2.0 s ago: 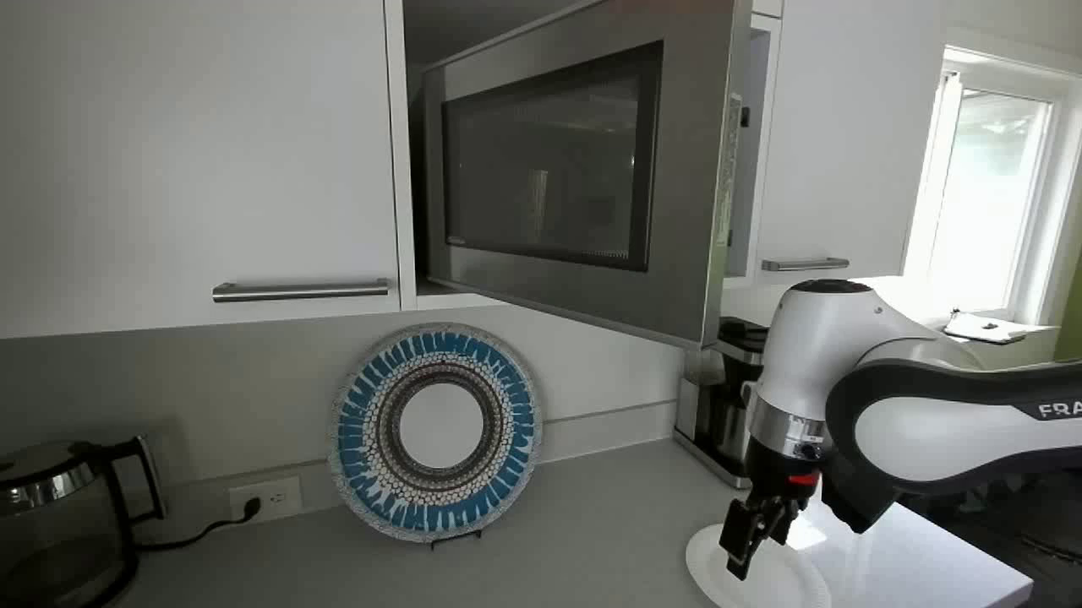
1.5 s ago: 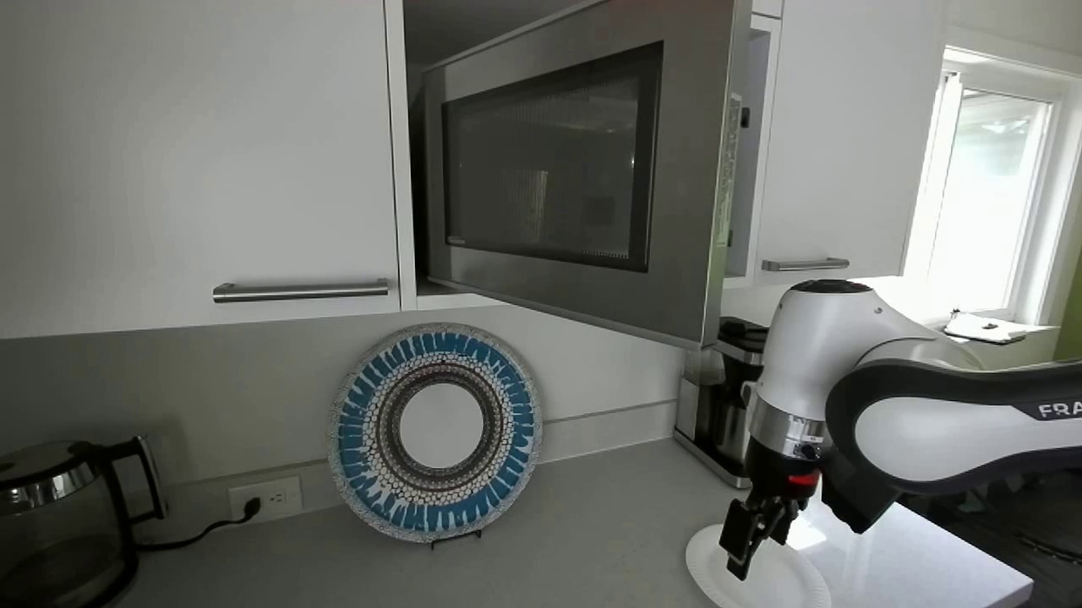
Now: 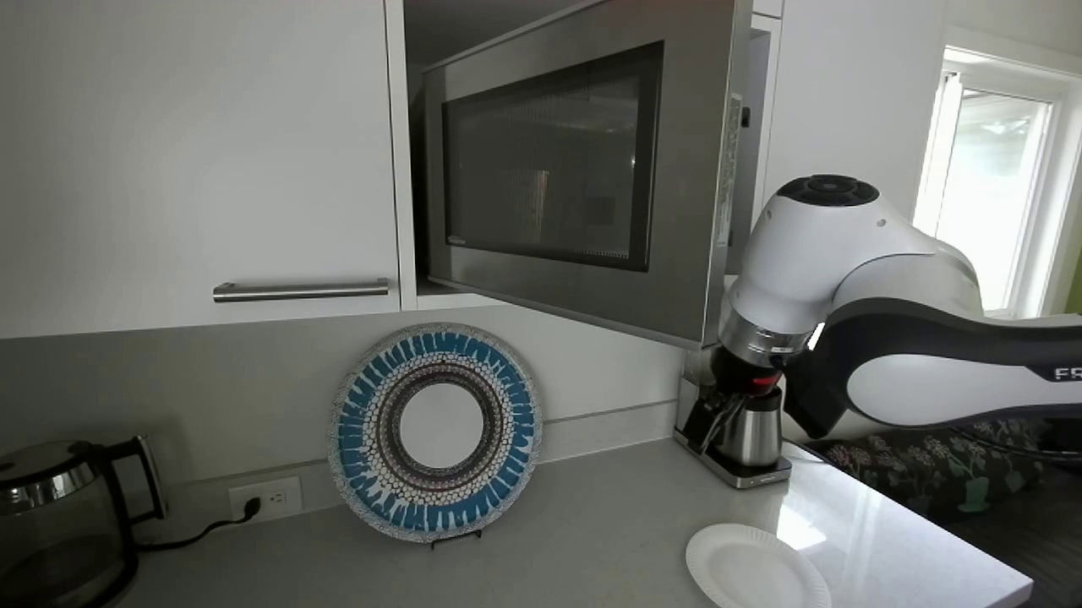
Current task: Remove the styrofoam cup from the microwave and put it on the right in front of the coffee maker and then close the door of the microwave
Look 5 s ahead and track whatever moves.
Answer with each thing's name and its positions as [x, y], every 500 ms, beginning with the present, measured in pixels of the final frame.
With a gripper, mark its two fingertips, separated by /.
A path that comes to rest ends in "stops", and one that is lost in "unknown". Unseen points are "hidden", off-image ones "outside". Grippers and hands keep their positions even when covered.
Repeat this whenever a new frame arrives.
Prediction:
gripper: [732, 411]/[698, 448] [741, 374]/[694, 397] [748, 292]/[693, 290] [745, 262]/[691, 258] [745, 262]/[691, 257] [742, 257]/[689, 250] [703, 205]/[657, 187] [645, 204]/[608, 167] [630, 210]/[594, 171] [618, 179]/[591, 130] [600, 191]/[580, 138]

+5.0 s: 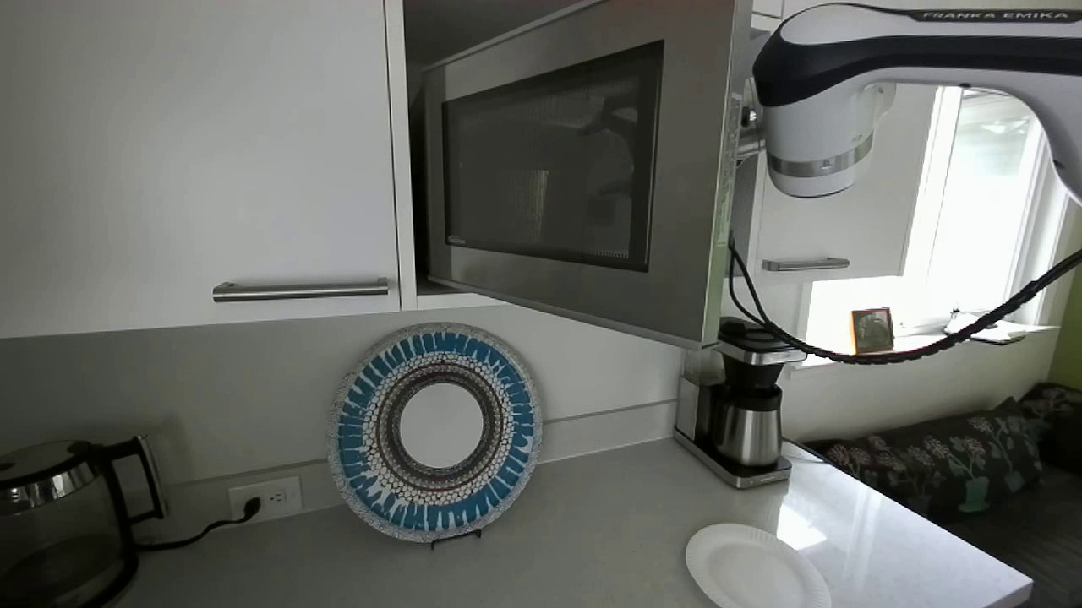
gripper: [600, 191]/[580, 138] [589, 210]/[568, 160] [575, 207]/[554, 158] [558, 214]/[538, 167] [550, 209]/[532, 168] [546, 187]/[539, 173] [559, 172]/[558, 170] [596, 184]/[595, 182] [667, 192]/[665, 191] [764, 239]/[762, 238] [790, 248]/[789, 247]

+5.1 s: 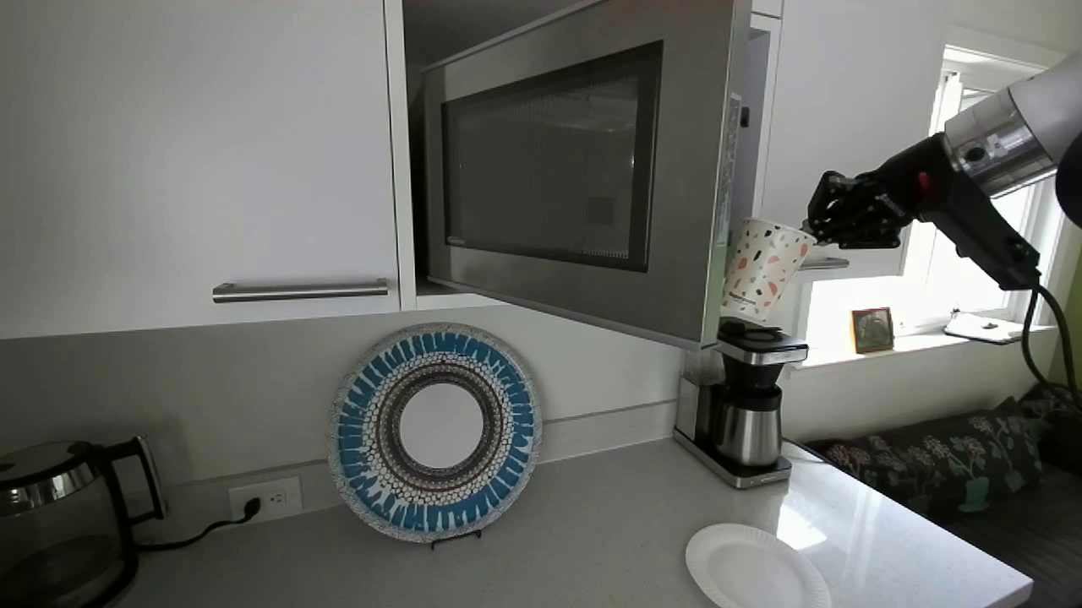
patterned white cup: [764, 269] [831, 302] [885, 348] [905, 372] [903, 381] [890, 419] [880, 455] [874, 483] [870, 499] stops
gripper: [790, 248]/[789, 247] [854, 283]/[852, 282] [937, 322]/[934, 321] [934, 359]/[931, 358] [934, 357]/[931, 357] [917, 395]/[915, 395] [902, 448]/[900, 448] [896, 473]/[894, 472] [890, 479]/[888, 479] [897, 483]/[881, 478] [912, 477]/[867, 466]

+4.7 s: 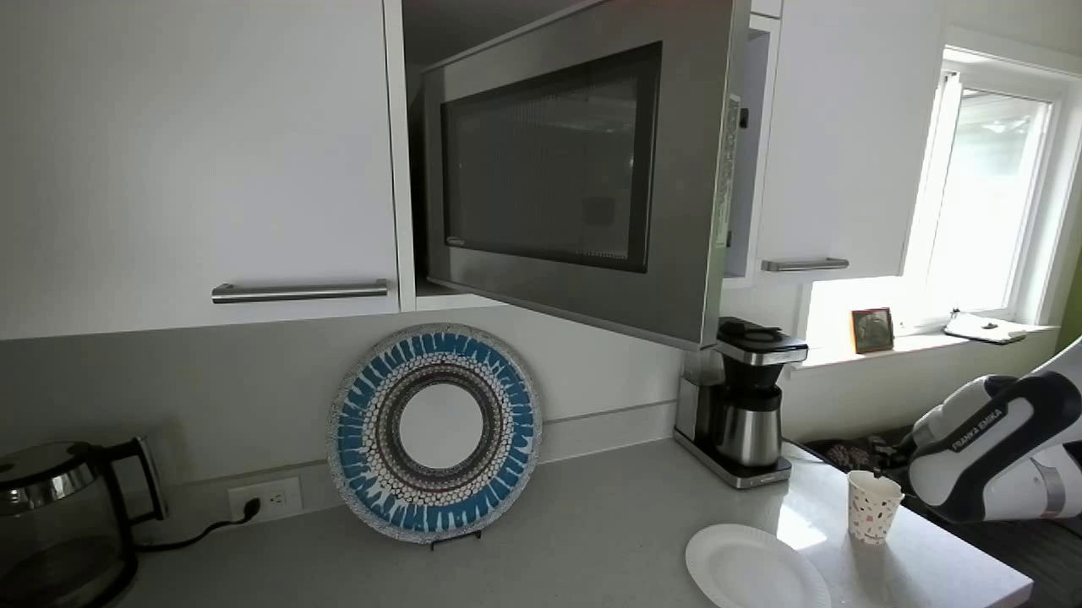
gripper: [906, 482]/[877, 474] [907, 463]/[856, 452] [910, 422]/[858, 420] [886, 378]/[839, 387] [880, 373]/[834, 384] [855, 379]/[825, 403] [812, 373]/[806, 408] [799, 371]/[801, 410] [777, 380]/[794, 419] [737, 360]/[766, 404] [709, 341]/[745, 387]

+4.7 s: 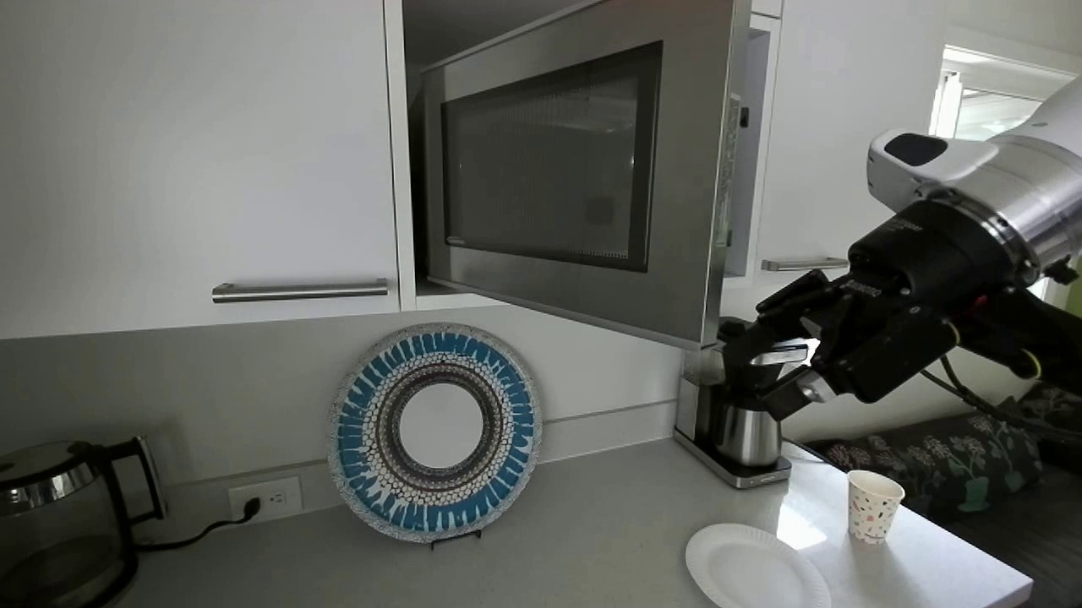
stainless steel microwave door: [578, 167] [578, 167] [578, 167] [585, 169] [592, 170] [600, 172] [593, 176] stops
gripper: [726, 360]/[761, 407] [700, 321]/[730, 364] [678, 281]/[689, 316] [682, 280]/[672, 312] [717, 254]/[688, 283] [758, 224]/[716, 250] [785, 206]/[737, 229] [797, 193]/[747, 213] [818, 177]/[762, 199] [787, 179]/[759, 190] [734, 184]/[733, 184]

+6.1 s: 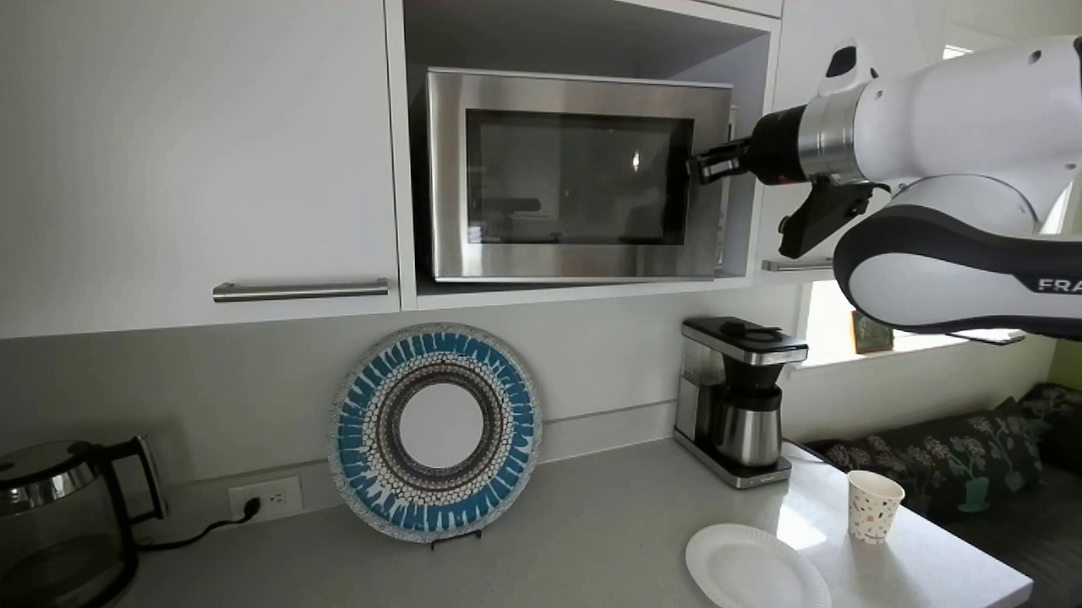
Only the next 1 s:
gripper: [676, 169]/[675, 169] [664, 156]/[664, 156] [661, 147]/[661, 147]

